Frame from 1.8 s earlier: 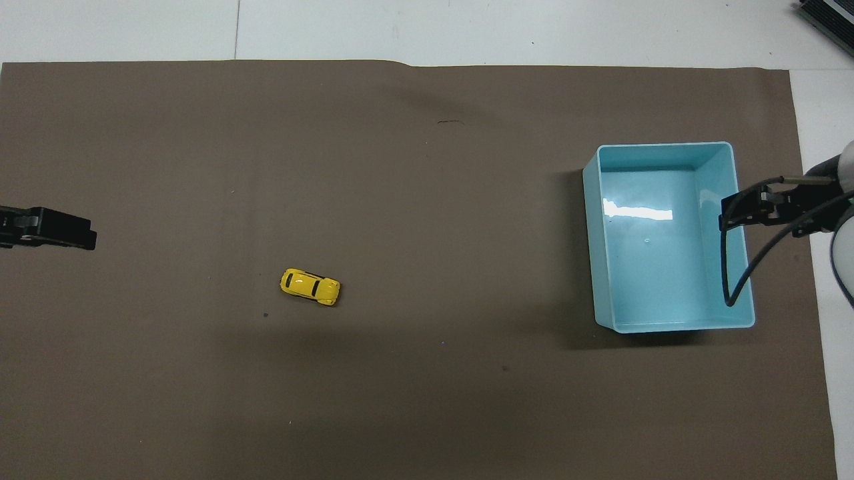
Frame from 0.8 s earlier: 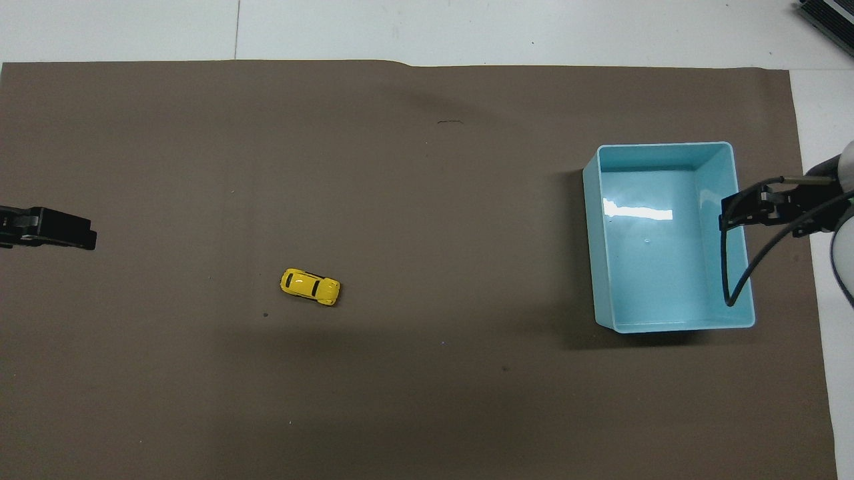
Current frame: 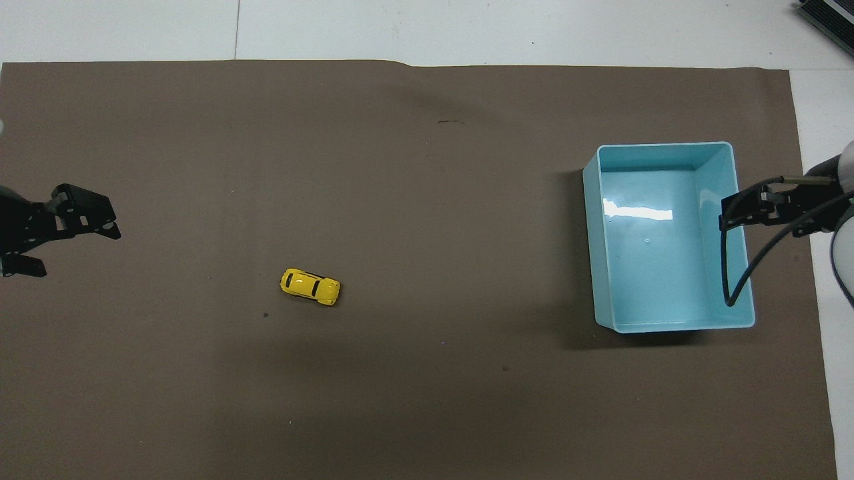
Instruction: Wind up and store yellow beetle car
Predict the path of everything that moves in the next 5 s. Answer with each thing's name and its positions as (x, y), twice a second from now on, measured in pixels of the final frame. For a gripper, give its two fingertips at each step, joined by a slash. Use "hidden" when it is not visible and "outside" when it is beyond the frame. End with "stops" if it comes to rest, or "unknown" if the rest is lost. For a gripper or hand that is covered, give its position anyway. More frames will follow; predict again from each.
yellow beetle toy car: (310, 287) (310, 287) (310, 287) (310, 287) (310, 287) (310, 287) (310, 286) (311, 275) (316, 269) (305, 269) (280, 266)
robot's left gripper: (105, 230)/(33, 263) (130, 227)/(86, 286) (162, 219)/(140, 281) (256, 227)/(239, 280) (290, 244)/(277, 292) (308, 252)/(298, 299) (310, 269)/(305, 295) (308, 259)/(309, 281) (312, 257)/(314, 279) (310, 256)/(312, 278) (270, 253)/(272, 274)

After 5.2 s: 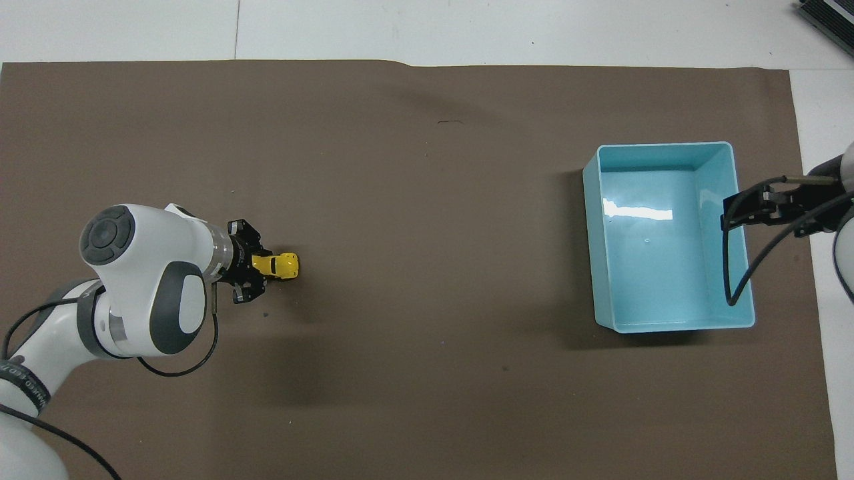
yellow beetle toy car: (270, 265) (283, 264) (385, 256) (519, 245) (556, 241) stops
robot's left gripper: (265, 253)/(267, 274) (257, 236)/(260, 272) (242, 206)/(246, 256) (231, 180)/(234, 233) (210, 163)/(190, 218) (192, 160)/(148, 203) (162, 172)/(103, 200) (129, 198)/(60, 205) (98, 219)/(22, 221) (100, 220)/(24, 222) (85, 228)/(7, 231)
robot's right gripper: (796, 228)/(727, 223) (796, 228)/(727, 223) (796, 228)/(727, 223) (796, 228)/(727, 223) (796, 228)/(727, 223) (797, 227)/(727, 222) (775, 238)/(708, 219) (727, 267)/(671, 226) (669, 269)/(630, 217) (608, 271)/(585, 216) (563, 275)/(549, 223)

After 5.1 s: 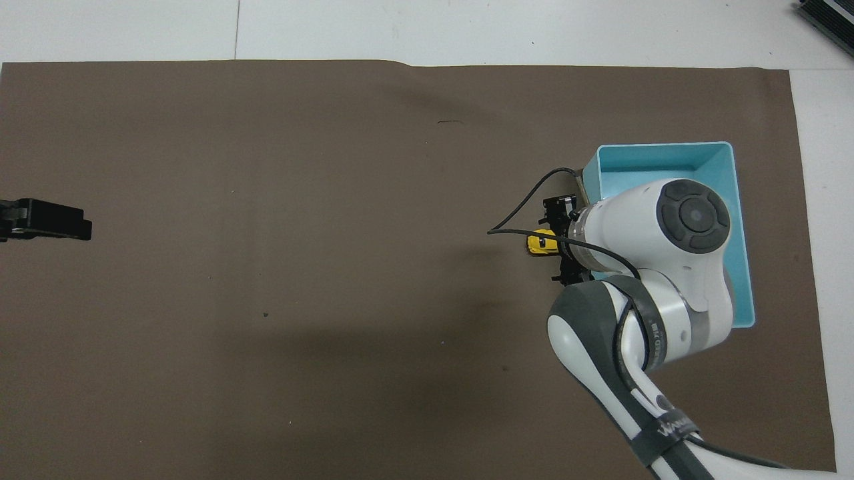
yellow beetle toy car: (556, 241) (556, 241) (556, 241) (558, 243) (552, 243) (546, 240) (552, 238) (588, 230) (656, 220) (710, 223) (734, 228)
robot's left gripper: (81, 228)/(1, 231) (79, 229)/outside (80, 231)/outside (77, 244)/outside (76, 244)/outside (76, 244)/outside (78, 255)/outside (69, 249)/outside (71, 233)/outside (70, 224)/outside (70, 224)/outside
robot's right gripper: (557, 275)/(544, 224) (558, 275)/(545, 228) (553, 264)/(541, 220) (556, 262)/(545, 225) (547, 256)/(541, 233) (537, 246)/(529, 222) (554, 250)/(538, 226) (594, 245)/(571, 225) (658, 232)/(632, 217) (729, 236)/(700, 227) (747, 240)/(718, 235)

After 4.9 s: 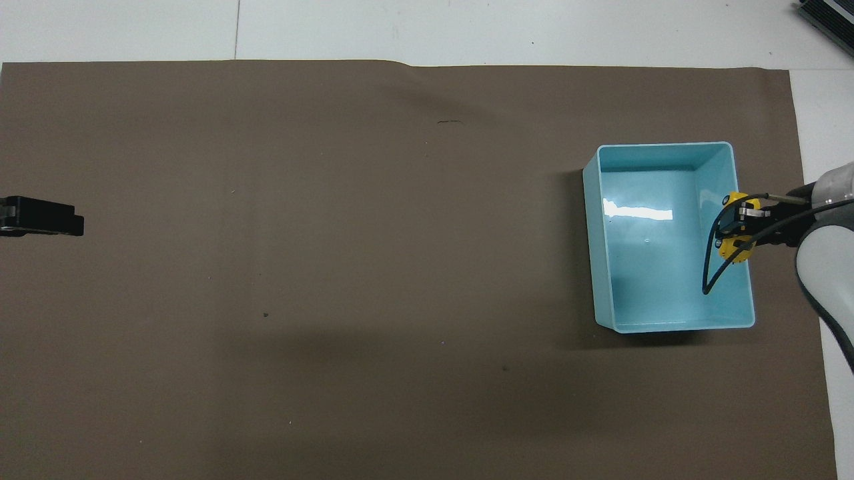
yellow beetle toy car: (737, 227) (726, 232) (699, 238) (674, 248) (652, 252) stops
robot's right gripper: (749, 238)/(719, 232) (737, 243)/(708, 238) (712, 247)/(684, 245) (684, 256)/(657, 256) (660, 258)/(636, 259) (675, 251)/(630, 257) (696, 240)/(646, 246) (726, 225)/(671, 231) (764, 216)/(702, 222) (797, 216)/(727, 220) (799, 222)/(729, 222)

